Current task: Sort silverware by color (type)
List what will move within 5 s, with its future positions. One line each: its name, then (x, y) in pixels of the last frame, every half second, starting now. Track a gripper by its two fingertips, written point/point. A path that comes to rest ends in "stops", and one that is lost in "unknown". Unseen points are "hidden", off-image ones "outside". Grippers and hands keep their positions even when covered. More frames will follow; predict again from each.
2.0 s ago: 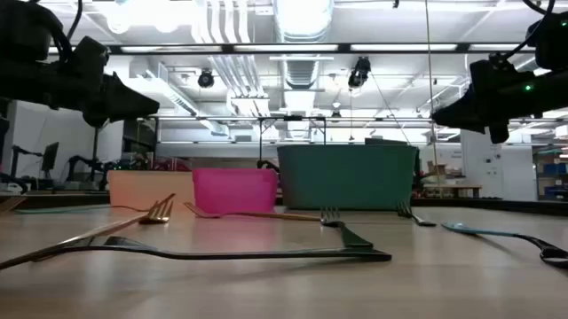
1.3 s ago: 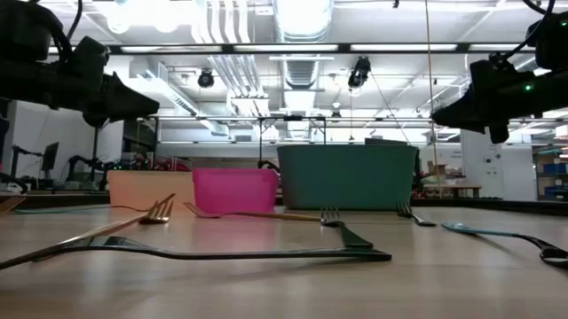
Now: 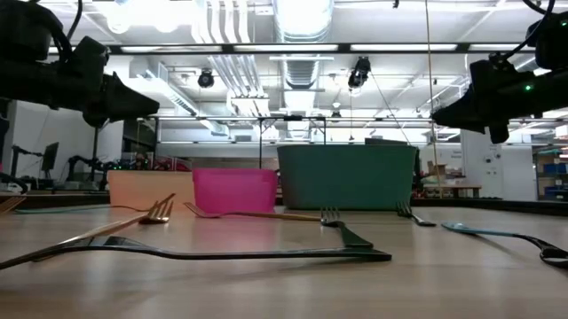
robot's left gripper: (156, 110)/(157, 107) (156, 110)/(157, 107) (156, 110)/(157, 107) (156, 110)/(157, 107) (156, 110)/(157, 107) (156, 110)/(157, 107) (153, 43)/(149, 33) (136, 4)/outside outside (153, 12)/outside (144, 3)/outside
robot's right gripper: (433, 131)/(436, 134) (433, 131)/(436, 134) (433, 131)/(436, 134) (433, 131)/(436, 134) (433, 131)/(436, 134) (433, 131)/(436, 134) (419, 73)/(418, 80) (399, 35)/(398, 43) (378, 40)/(379, 49) (394, 107)/(400, 113) (438, 139)/(448, 141)

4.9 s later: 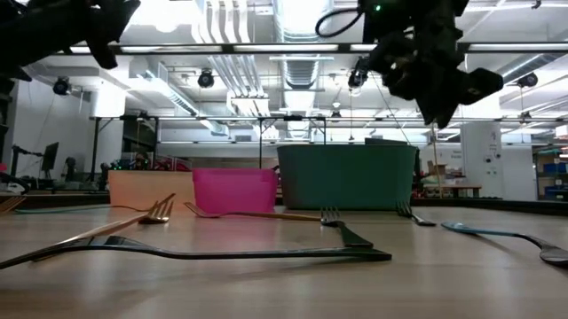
dark metal fork: (414, 216) (414, 216) (414, 216) (414, 216) (419, 214) (404, 183) (347, 119) (314, 91) (318, 116) (329, 137) hidden
robot's left gripper: (140, 0)/outside outside outside outside outside outside outside (135, 0)/outside (146, 16)/(146, 9) (121, 11)/(125, 5) (123, 9)/(127, 3)
robot's right gripper: (433, 128)/(442, 130) (427, 183)/(447, 182) (395, 204)/(419, 203) (405, 227)/(430, 225) (418, 227)/(420, 227) (402, 181)/(402, 181) (326, 83)/(326, 84) (294, 80)/(295, 80) (332, 130)/(332, 130) (334, 147)/(334, 147) (332, 164)/(332, 164)

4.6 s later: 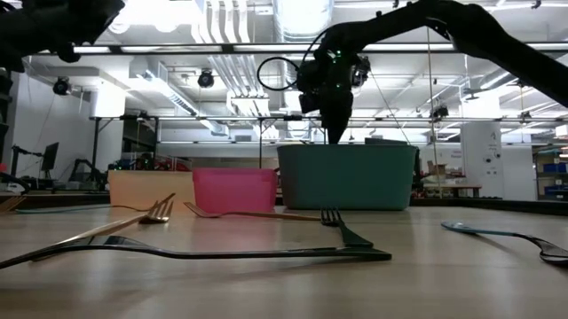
robot's left gripper: (120, 10)/(124, 3) (123, 9)/(127, 3) (119, 4)/(124, 1) (118, 4)/(124, 1) (119, 4)/(124, 1) (123, 8)/(128, 4) (124, 10)/(129, 6) (150, 34)/(155, 30) (153, 88)/(155, 86) (110, 160)/(110, 158) (115, 178)/(115, 177)
robot's right gripper: (334, 148)/(334, 148) (330, 167)/(330, 167) (329, 185)/(329, 185) (332, 202)/(332, 202) (331, 202)/(331, 202) (331, 202)/(331, 202) (331, 202)/(332, 201) (326, 154)/(328, 154) (316, 105)/(317, 107) (324, 101)/(324, 102) (331, 96)/(330, 97)

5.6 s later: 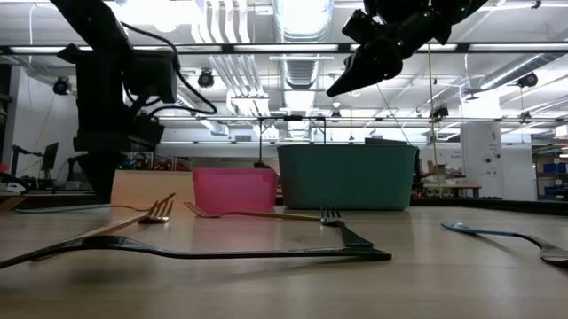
blue-handled fork: (96, 207) (96, 207) (95, 208) (98, 178) (136, 132) (143, 138) (144, 154) (152, 167) (155, 172) hidden hidden
robot's left gripper: (105, 198)/(104, 203) (100, 211)/(99, 217) (100, 213)/(100, 213) (98, 185)/(98, 185) (141, 130)/(141, 130) (150, 135)/(150, 135) (145, 157)/(145, 157) (155, 170)/(155, 170) (158, 175)/(158, 175) stops
robot's right gripper: (328, 94)/(327, 95) (331, 99)/(331, 99) (331, 99)/(331, 99) (331, 99)/(331, 99) (332, 100)/(332, 100) (339, 105)/(338, 105) stops

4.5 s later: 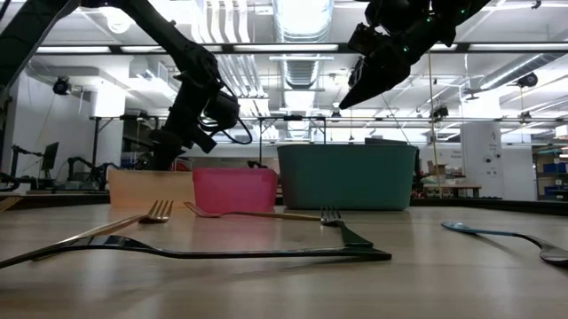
robot's left gripper: (158, 175)/(158, 176) (158, 176)/(158, 176) (157, 177)/(157, 177) (157, 176)/(156, 176) (166, 135)/(167, 136) (207, 69)/(208, 66) (121, 48)/(120, 38) (0, 100)/outside outside outside outside
robot's right gripper: (341, 107)/(340, 107) (340, 106)/(340, 107) (340, 106)/(340, 107) (340, 106)/(340, 107) (337, 104)/(338, 106) (326, 114)/(326, 118) (360, 133)/(359, 137) (358, 133)/(357, 136) (352, 136)/(350, 138) (333, 123)/(332, 125) (331, 121)/(330, 123)

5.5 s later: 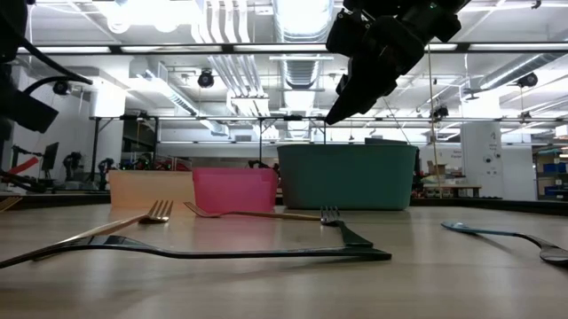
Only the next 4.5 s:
gold fork: (6, 206) (6, 206) (6, 206) (6, 206) (7, 207) (9, 208) (10, 210) (14, 191) (18, 168) (74, 132)
robot's left gripper: outside outside outside outside outside outside outside outside outside (116, 126)/(116, 126)
robot's right gripper: (329, 120)/(328, 122) (329, 120)/(328, 122) (326, 117)/(325, 119) (326, 117)/(325, 119) (326, 117)/(325, 119) (326, 117)/(324, 118) (322, 127)/(320, 128) (321, 141)/(319, 141) stops

